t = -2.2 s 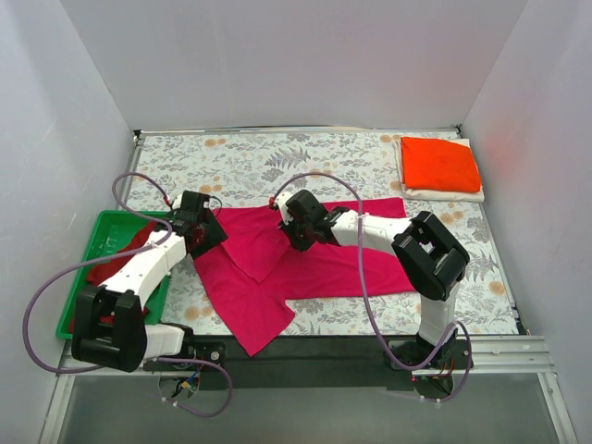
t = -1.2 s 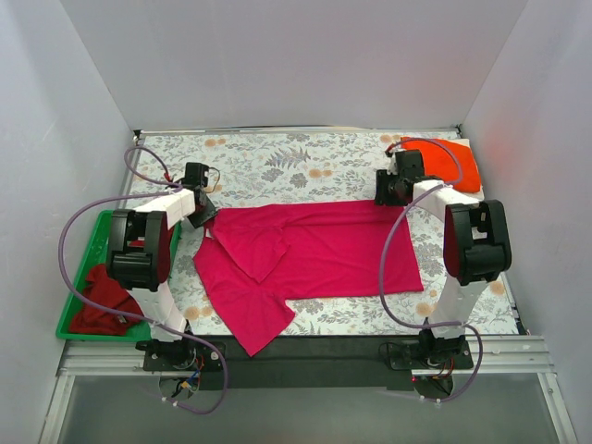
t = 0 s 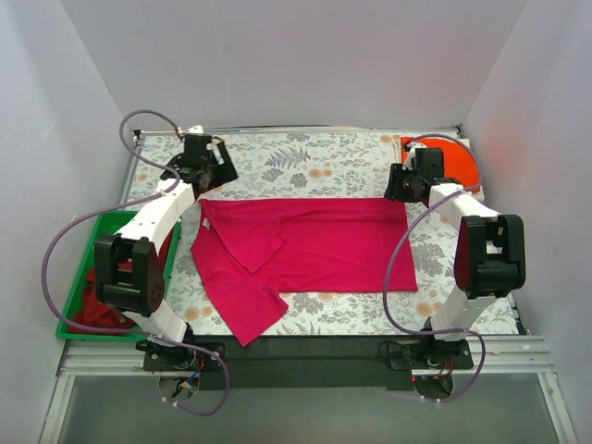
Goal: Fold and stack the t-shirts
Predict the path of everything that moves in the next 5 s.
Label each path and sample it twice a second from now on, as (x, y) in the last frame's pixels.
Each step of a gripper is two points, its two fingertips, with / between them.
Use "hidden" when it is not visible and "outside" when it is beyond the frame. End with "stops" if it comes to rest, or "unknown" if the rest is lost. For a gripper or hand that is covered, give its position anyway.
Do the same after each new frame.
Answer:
robot's left gripper: (207, 185)/(233, 175) (282, 203)/(307, 207) (256, 218)/(282, 220) (226, 227)/(252, 225) stops
robot's right gripper: (386, 195)/(398, 196) (345, 195)/(356, 193) (328, 202)/(334, 200) (327, 208)/(333, 206) (328, 212)/(335, 208) (326, 214)/(331, 209) (325, 219)/(330, 214) (324, 222)/(329, 217) (325, 230)/(329, 225) (330, 235)/(337, 231) (353, 214)/(362, 211)

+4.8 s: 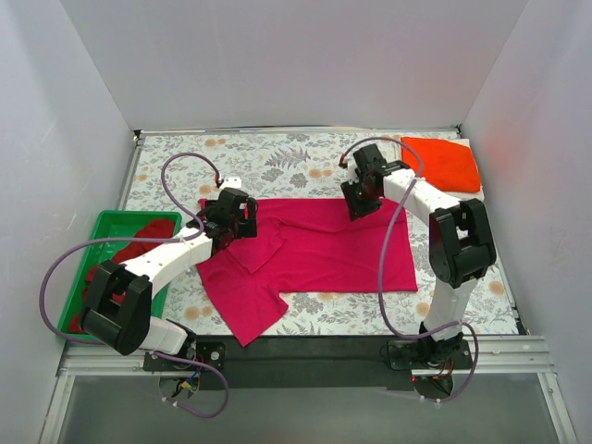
magenta t-shirt: (296, 253) (296, 253) (296, 253) (296, 253) (296, 254) (296, 255) (296, 256) (296, 256) (295, 240) (294, 225) (294, 225)
robot's left gripper: (224, 227)/(249, 226) (223, 227)/(249, 226) (223, 227)/(249, 226) (223, 227)/(249, 226) (212, 229)/(237, 223) (214, 249)/(230, 242) (206, 261)/(225, 250) (212, 212)/(226, 205) (202, 215)/(214, 206) (203, 189)/(221, 177) (192, 179)/(216, 162)
robot's right gripper: (352, 219)/(360, 216) (364, 207)/(373, 205) (371, 220)/(380, 219) (378, 235)/(387, 233) (386, 220)/(395, 220) (395, 224)/(403, 226) (401, 221)/(409, 223) (389, 197)/(395, 199) (388, 200)/(394, 201) (385, 176)/(391, 177) (393, 178)/(407, 180)

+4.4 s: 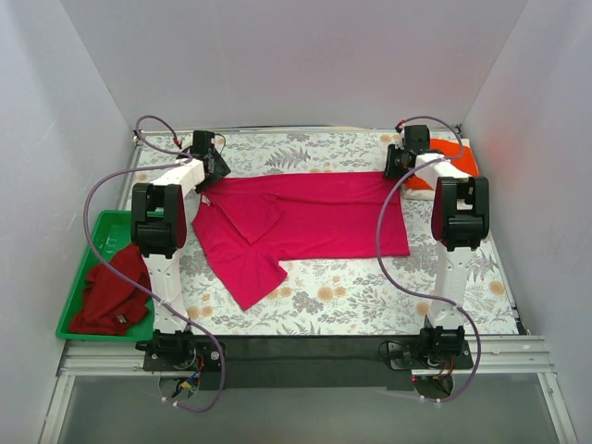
magenta t-shirt: (294, 225) (294, 225) (294, 225) (294, 225) (294, 225) (294, 226) (294, 228) (293, 219) (291, 213) stops
robot's left gripper: (203, 188)/(221, 176) (191, 182)/(214, 164) (193, 258)/(210, 243) (201, 262)/(211, 253) (203, 261)/(207, 258) (203, 262)/(206, 259) (201, 261)/(205, 259) (200, 237)/(203, 234) (199, 232)/(202, 229) (199, 231)/(201, 228) (198, 233)/(206, 225)
robot's right gripper: (385, 176)/(391, 177) (393, 180)/(408, 182) (393, 241)/(409, 244) (400, 247)/(412, 250) (400, 252)/(410, 254) (401, 251)/(408, 253) (409, 253)/(410, 254) (409, 222)/(411, 222) (403, 215)/(404, 215) (401, 212)/(402, 212) (394, 211)/(403, 213)

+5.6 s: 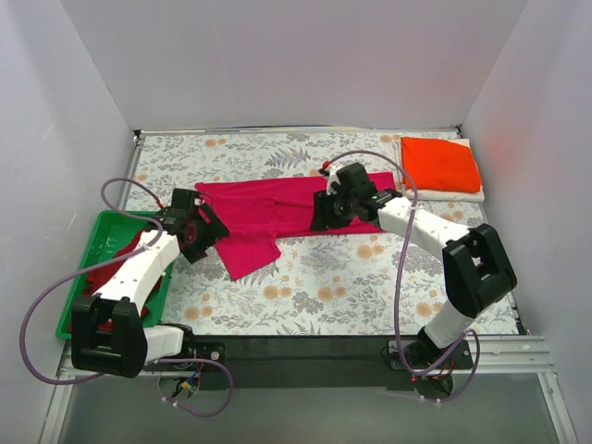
robot's left gripper: (206, 254)/(226, 236) (221, 279)/(237, 267) (230, 272)/(233, 269) (236, 197)/(239, 196) (244, 179)/(247, 178) (246, 174)/(249, 173) (237, 176)/(240, 175) (227, 188)/(246, 174) (207, 221)/(220, 211) (196, 232)/(211, 220) (196, 235)/(200, 232)
robot's right gripper: (311, 228)/(322, 225) (281, 256)/(290, 253) (275, 253)/(276, 252) (269, 202)/(270, 202) (273, 209)/(275, 209) (288, 202)/(298, 201) (324, 202)/(335, 201) (366, 201)/(377, 202) (386, 209)/(395, 211) (384, 211)/(393, 214) (394, 222)/(400, 225)

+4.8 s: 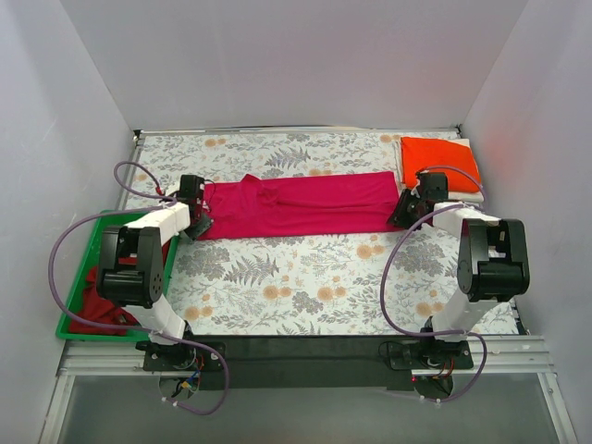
robot's left gripper: (198, 235)/(204, 231) (193, 234)/(197, 231) (213, 216)/(228, 205) (264, 191)/(269, 190) (281, 195)/(286, 194) (271, 168)/(279, 166) (265, 186)/(275, 183) (270, 200)/(277, 198) (279, 201)/(285, 199) (270, 183)/(278, 181) (246, 185)/(253, 183)
robot's right gripper: (389, 221)/(396, 224) (405, 226)/(410, 230) (358, 197)/(366, 199) (335, 205)/(343, 205) (340, 218)/(349, 217) (343, 214)/(351, 213) (344, 222)/(353, 221) stops

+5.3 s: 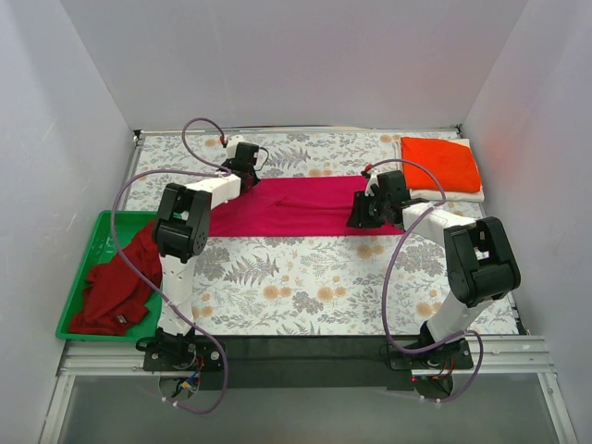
magenta t-shirt: (297, 206) (297, 206) (292, 208) (286, 209) (281, 211) stops
robot's left gripper: (241, 181)/(248, 179) (225, 183)/(242, 175) (215, 227)/(232, 218) (212, 202)/(229, 194) (207, 167)/(229, 162) (205, 174)/(231, 168) (268, 213)/(298, 218) (293, 276)/(316, 290) (299, 285)/(308, 292) stops
robot's right gripper: (347, 224)/(356, 223) (360, 222)/(372, 221) (369, 229)/(381, 228) (357, 246)/(369, 244) (296, 310)/(304, 303) (311, 268)/(322, 261) (357, 244)/(368, 243) (361, 246)/(372, 245) (358, 243)/(369, 243) (354, 250)/(364, 251) (360, 252)/(361, 252)

